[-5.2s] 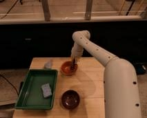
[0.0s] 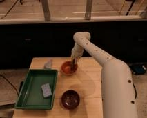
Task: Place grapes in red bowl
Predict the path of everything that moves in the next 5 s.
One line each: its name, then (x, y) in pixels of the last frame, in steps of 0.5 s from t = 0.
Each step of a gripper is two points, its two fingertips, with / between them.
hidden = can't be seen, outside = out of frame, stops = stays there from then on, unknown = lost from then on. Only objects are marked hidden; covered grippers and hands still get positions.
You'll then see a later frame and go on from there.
robot's right gripper: (74, 64)/(73, 64) (74, 64)/(73, 64) (74, 64)/(73, 64) (74, 64)/(73, 64) (74, 64)/(73, 64) (74, 64)/(73, 64) (74, 64)/(73, 64) (73, 64)/(73, 64) (76, 67)/(70, 63) (79, 68)/(67, 61) (79, 68)/(67, 61)

